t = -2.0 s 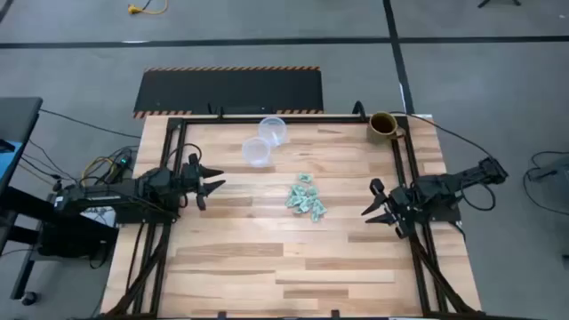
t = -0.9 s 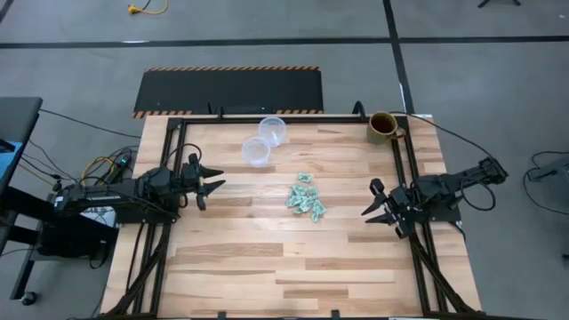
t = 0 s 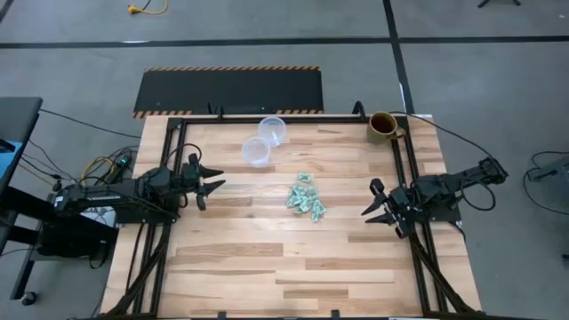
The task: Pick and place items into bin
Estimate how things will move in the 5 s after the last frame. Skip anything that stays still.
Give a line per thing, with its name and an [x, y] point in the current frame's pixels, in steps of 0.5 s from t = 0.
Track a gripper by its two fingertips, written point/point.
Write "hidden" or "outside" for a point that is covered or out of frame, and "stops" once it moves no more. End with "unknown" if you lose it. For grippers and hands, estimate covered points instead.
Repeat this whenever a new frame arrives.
robot's right gripper: [365, 222]/[362, 216] [365, 222]/[362, 216] [365, 222]/[362, 216] [362, 216]/[359, 210] [359, 208]/[357, 203] [358, 181]/[358, 176] [363, 163]/[363, 158] [329, 169]/[331, 163] [311, 173]/[312, 167] [304, 180]/[305, 175] [300, 182]/[301, 177]

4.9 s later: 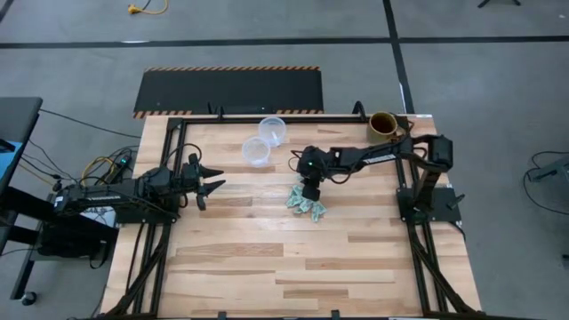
green wrapped candy: [305, 178] [305, 178] [303, 179] hidden hidden hidden hidden hidden [275, 136] stops
robot's right gripper: [301, 182]/[302, 177] [305, 179]/[306, 174] [304, 182]/[305, 177] [305, 179]/[305, 178] [287, 148]/[287, 148] [273, 118]/[273, 118] [274, 126]/[274, 126] [274, 126]/[277, 121] [303, 139]/[305, 132] [318, 172]/[319, 166] [316, 185]/[317, 179]

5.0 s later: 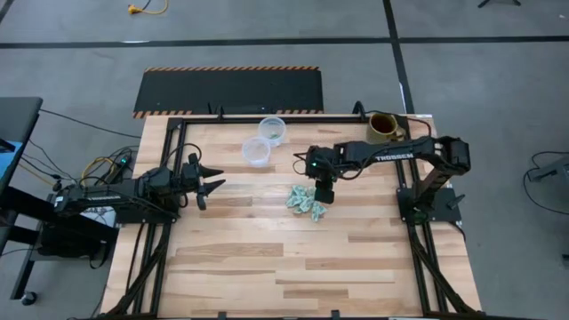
green wrapped candy: [312, 192] [312, 192] [312, 192] [311, 192] hidden hidden hidden hidden hidden [275, 137] [275, 137]
robot's right gripper: [316, 185]/[317, 179] [314, 191]/[315, 185] [313, 193]/[312, 187] [313, 195]/[313, 191] [309, 181]/[310, 181] [287, 129]/[287, 129] [284, 104]/[284, 104] [279, 121]/[279, 121] [276, 128]/[276, 127] [279, 128]/[281, 124] [322, 152]/[324, 148]

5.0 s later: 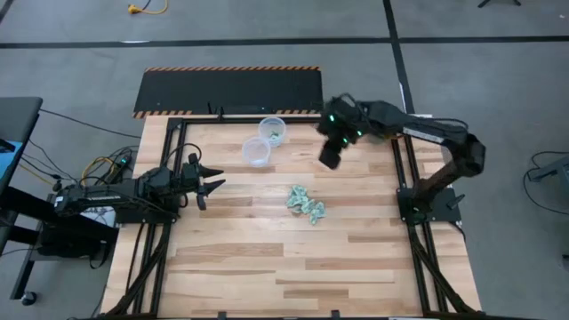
robot's right gripper: [322, 152]/[324, 148] [329, 199]/[329, 195] [329, 213]/[328, 209] [327, 213]/[326, 209] [324, 215]/[322, 205] [322, 214]/[320, 204] [323, 212]/[322, 206] [326, 208]/[326, 206] [325, 212]/[325, 210] stops

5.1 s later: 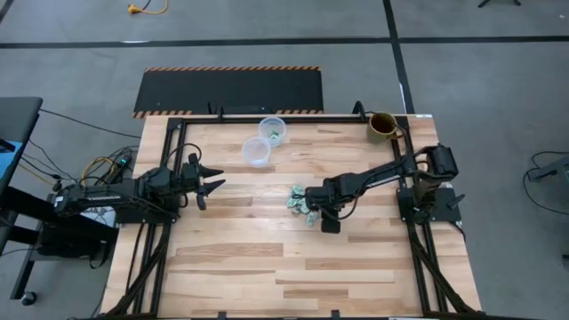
green wrapped candy: [316, 210] hidden hidden hidden [273, 138] stops
robot's right gripper: [327, 216]/[328, 210] [319, 203]/[319, 202] [286, 154]/[286, 153] [279, 122]/[279, 122] [271, 120]/[272, 118] [276, 123]/[279, 119] [304, 161]/[305, 157] [305, 198]/[306, 193] [312, 210]/[313, 205] [310, 220]/[313, 211] [312, 225]/[315, 213]

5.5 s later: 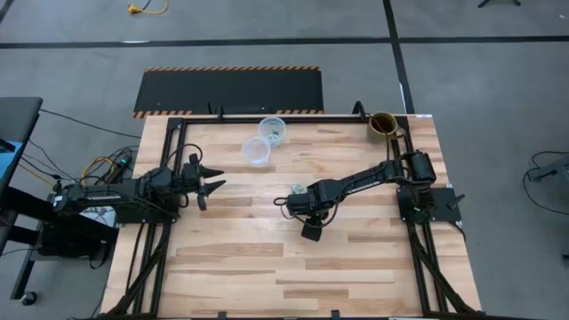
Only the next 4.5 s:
robot's right gripper: [314, 226]/[316, 217] [319, 224]/[320, 222] [324, 226]/[325, 226] [306, 207]/[306, 207] [279, 151]/[279, 151] [270, 124]/[270, 124] [266, 121]/[266, 121] [271, 126]/[272, 125] [272, 129]/[274, 126] [286, 145]/[288, 143]

